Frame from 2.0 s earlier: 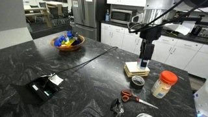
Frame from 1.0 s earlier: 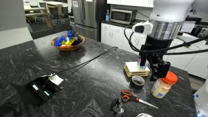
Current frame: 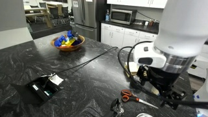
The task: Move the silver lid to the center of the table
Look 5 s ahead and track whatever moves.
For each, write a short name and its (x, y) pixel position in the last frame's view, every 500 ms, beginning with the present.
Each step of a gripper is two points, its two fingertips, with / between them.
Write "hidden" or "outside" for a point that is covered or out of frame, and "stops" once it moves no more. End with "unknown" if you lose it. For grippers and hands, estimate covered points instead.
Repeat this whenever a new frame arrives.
gripper: (141, 86)/(160, 104) (141, 87)/(160, 105) (136, 93)/(156, 112) (137, 107)/outside (137, 107)/outside (139, 113)/outside outside outside outside outside outside

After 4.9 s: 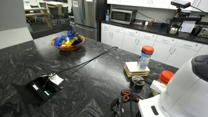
silver lid: hidden hidden hidden hidden (142, 116) (133, 97) (123, 86) (119, 84) (115, 85) (112, 85) (112, 86)
gripper: outside outside outside outside outside (133, 95)/(133, 96) (123, 84)/(123, 84) (114, 80)/(114, 80) (112, 82)/(112, 82) (112, 84)/(112, 85) (112, 85)/(112, 86)

